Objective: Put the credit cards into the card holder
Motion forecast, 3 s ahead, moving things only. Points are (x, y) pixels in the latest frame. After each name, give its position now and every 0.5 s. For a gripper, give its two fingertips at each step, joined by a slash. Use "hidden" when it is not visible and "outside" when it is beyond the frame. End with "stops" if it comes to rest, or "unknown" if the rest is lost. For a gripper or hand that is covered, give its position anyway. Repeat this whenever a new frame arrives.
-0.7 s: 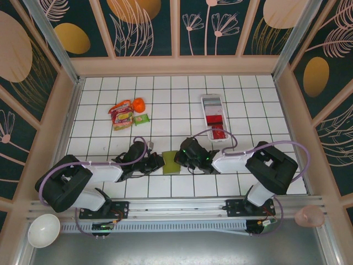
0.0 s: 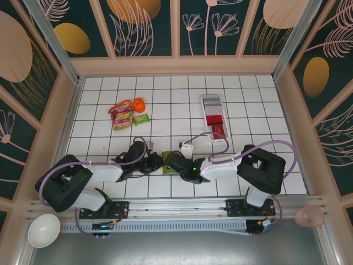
robot's left gripper: (164, 163)/(165, 163) (161, 157)/(163, 156) (144, 142)/(158, 135) (103, 120)/(123, 112) (94, 128)/(114, 124) (92, 124)/(112, 119) unknown
robot's right gripper: (175, 160)/(175, 160) (175, 160)/(175, 160) (170, 143)/(180, 144) (210, 115)/(232, 115) (234, 125)/(253, 125) (237, 119)/(255, 120) unknown

